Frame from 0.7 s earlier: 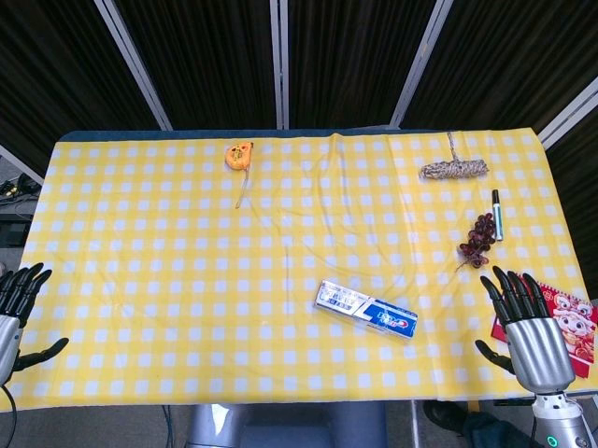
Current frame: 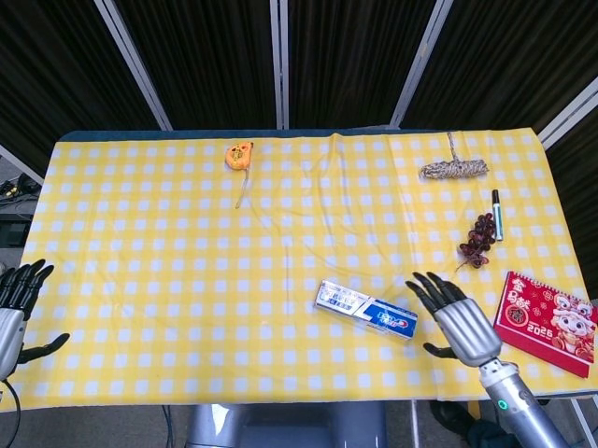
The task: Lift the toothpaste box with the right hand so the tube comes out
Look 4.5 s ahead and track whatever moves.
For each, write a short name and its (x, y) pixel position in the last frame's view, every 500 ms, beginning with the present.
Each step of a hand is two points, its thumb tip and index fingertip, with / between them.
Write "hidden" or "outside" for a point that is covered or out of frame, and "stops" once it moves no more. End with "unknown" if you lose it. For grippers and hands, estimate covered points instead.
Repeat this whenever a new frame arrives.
blue and white toothpaste box: (365, 309) (365, 309) (362, 307) (358, 305) (379, 257) (388, 210) (400, 210) (407, 236) (382, 290) (375, 305)
toothpaste tube: hidden hidden hidden hidden hidden (350, 243) (350, 262) stops
right robot hand: (424, 345)/(406, 282) (380, 335)/(361, 278) (366, 328)/(349, 280) (360, 321)/(345, 284) (366, 273)/(350, 250) (379, 238)/(354, 228) (394, 231)/(364, 218) (395, 253)/(378, 239) (381, 297)/(359, 267) (411, 312)/(387, 263)

